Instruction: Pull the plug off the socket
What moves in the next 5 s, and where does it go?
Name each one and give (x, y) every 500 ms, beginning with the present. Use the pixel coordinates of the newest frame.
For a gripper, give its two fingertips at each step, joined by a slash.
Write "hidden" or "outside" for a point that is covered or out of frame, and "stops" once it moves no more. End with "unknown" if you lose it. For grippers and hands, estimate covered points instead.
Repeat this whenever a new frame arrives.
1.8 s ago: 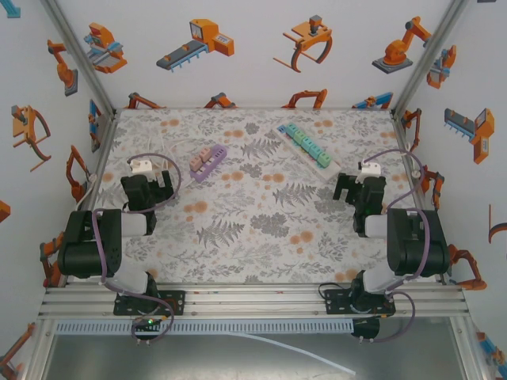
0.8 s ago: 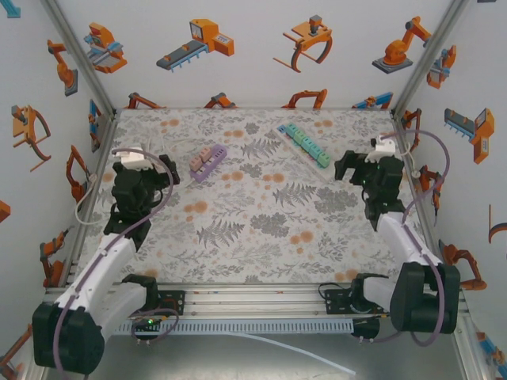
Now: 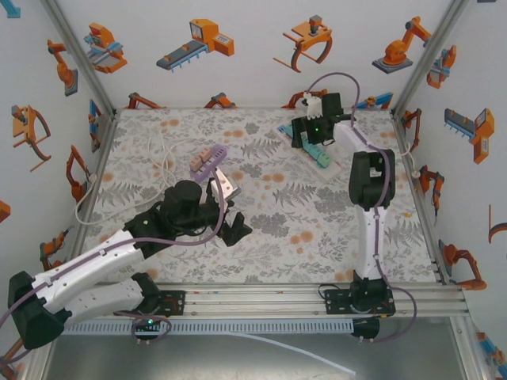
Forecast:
white power strip: (307, 151) (290, 175) (274, 200) (272, 210) stops
green plug: (324, 160) (312, 181) (301, 202) (300, 207) stops
teal plug: (315, 151) (301, 175) (288, 199) (287, 206) stops
teal plug: (307, 144) (291, 169) (276, 196) (273, 205) stops
green plug: (299, 137) (281, 164) (264, 192) (261, 204) stops
teal plug: (292, 130) (270, 158) (251, 188) (248, 203) stops
robot's left gripper: (239, 196)/(255, 220) (225, 188)/(247, 208) (211, 189)/(236, 204) (199, 191)/(225, 201) (223, 198)/(243, 215) (223, 197)/(245, 212) (205, 191)/(230, 195) (212, 194)/(234, 197) stops
robot's right gripper: (292, 133)/(312, 129) (279, 156)/(295, 146) (256, 202)/(266, 185) (247, 205)/(255, 181) (280, 214)/(284, 184) (290, 210)/(293, 192) (289, 208)/(290, 199) stops

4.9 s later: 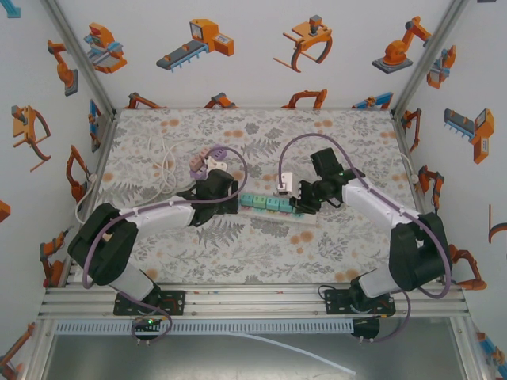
green plug: (298, 207) (297, 199) (296, 197) (299, 227) (301, 241) stops
robot's left gripper: (215, 193)/(235, 194) (215, 193)/(235, 194) (215, 190)/(239, 194) (238, 202)/(253, 220) (239, 209)/(253, 227) (237, 207)/(252, 224) (220, 201)/(242, 214) (198, 196)/(225, 198) (206, 194)/(230, 194) (213, 195)/(234, 195) (213, 196)/(234, 195)
robot's right gripper: (288, 207)/(288, 199) (288, 204)/(289, 196) (292, 175)/(299, 173) (305, 212)/(311, 215) (305, 222)/(311, 227) (308, 223)/(319, 231) (311, 199)/(325, 200) (291, 200)/(298, 183) (280, 207)/(282, 191) (277, 208)/(278, 199) (277, 207)/(277, 199)

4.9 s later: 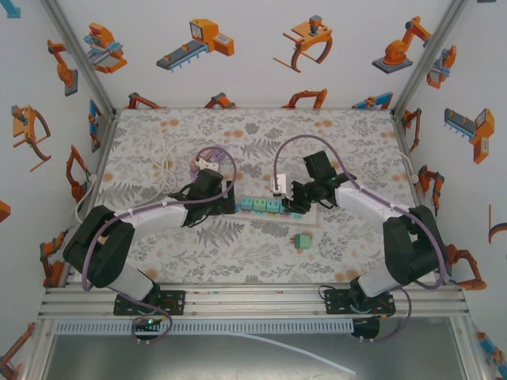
teal plug: (286, 207) (286, 206) (285, 204) (285, 205) (285, 207) (284, 211) (284, 221) (283, 231) (280, 236) stops
robot's left gripper: (213, 196)/(234, 195) (212, 196)/(233, 195) (212, 197)/(232, 195) (212, 198)/(233, 196) (212, 197)/(233, 195) (208, 199)/(230, 197) (206, 193)/(231, 196) (236, 213)/(249, 235) (244, 224)/(256, 249) (240, 218)/(255, 243) (237, 214)/(254, 238)
robot's right gripper: (277, 207)/(277, 199) (276, 203)/(277, 195) (276, 204)/(278, 195) (275, 211)/(277, 202) (275, 209)/(277, 201) (275, 196)/(278, 188) (291, 179)/(298, 177) (293, 212)/(299, 215) (287, 218)/(293, 221) (285, 220)/(292, 224) (292, 220)/(301, 225)

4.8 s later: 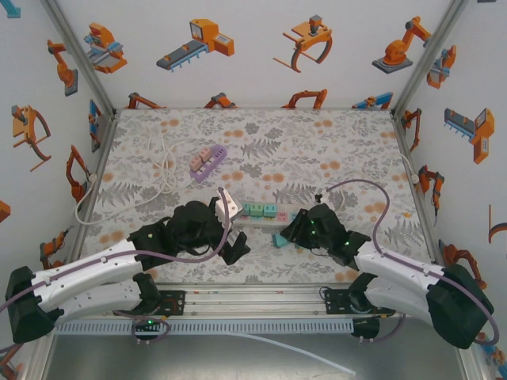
teal plug: (269, 211) (269, 211) (269, 211) (269, 211) (269, 211) (269, 210) (270, 209) (271, 209) (282, 208) (300, 209) (318, 209)
robot's left gripper: (238, 216)/(255, 240) (234, 210)/(253, 232) (204, 197)/(231, 210) (191, 197)/(218, 199) (203, 198)/(229, 199) (208, 200)/(231, 201) (208, 200)/(232, 201) (209, 199)/(233, 201) (208, 199)/(232, 201) (211, 188)/(237, 195) (236, 198)/(251, 219)
robot's right gripper: (289, 221)/(297, 225) (297, 210)/(308, 213) (281, 197)/(297, 184) (262, 205)/(266, 185) (262, 213)/(263, 198) (262, 211)/(262, 202) (262, 210)/(262, 202) (263, 209)/(263, 201) (264, 205)/(264, 196) (280, 189)/(285, 184) (327, 186)/(332, 189)

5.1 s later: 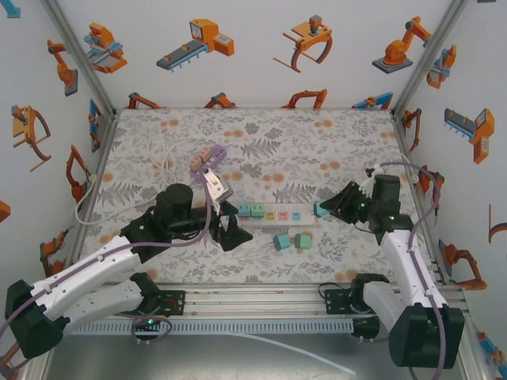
teal plug: (322, 209) (323, 234) (322, 238) stops
green plug: (257, 211) (257, 211) (257, 211) (257, 211) (257, 211) (257, 211) (257, 211) (257, 211) (258, 211) (260, 206) (263, 198)
robot's left gripper: (241, 203)/(253, 226) (243, 209)/(255, 235) (244, 207)/(258, 231) (238, 201)/(255, 224) (209, 189)/(236, 202) (190, 194)/(218, 195) (197, 199)/(225, 199) (206, 204)/(231, 204) stops
robot's right gripper: (331, 194)/(335, 199) (331, 220)/(336, 226) (330, 223)/(337, 230) (335, 226)/(345, 236) (329, 188)/(343, 192) (269, 208)/(278, 191) (250, 216)/(253, 200) (247, 212)/(248, 202) (246, 212)/(247, 203) (247, 209)/(249, 201) (247, 206)/(249, 198)

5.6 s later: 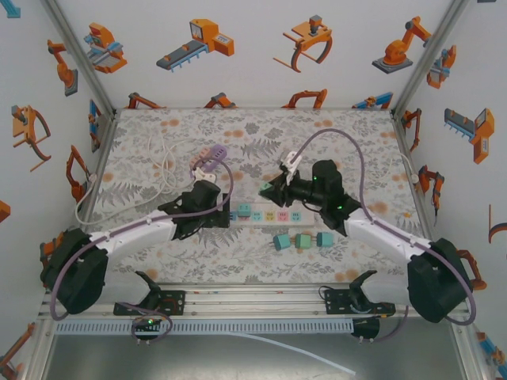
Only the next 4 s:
green plug: (267, 189) (317, 190) (339, 214) (337, 230) (336, 231) (333, 230) stops
robot's left gripper: (203, 205)/(228, 207) (215, 196)/(239, 208) (237, 204)/(249, 228) (239, 206)/(250, 231) (238, 204)/(251, 229) (233, 198)/(249, 221) (214, 192)/(238, 207) (174, 201)/(201, 197) (177, 202)/(203, 196)
robot's right gripper: (261, 182)/(266, 175) (329, 168)/(335, 171) (351, 206)/(355, 213) (349, 218)/(353, 225) (350, 217)/(357, 229) (349, 204)/(356, 215) (320, 180)/(330, 183) (256, 187)/(264, 172) (239, 212)/(239, 195)

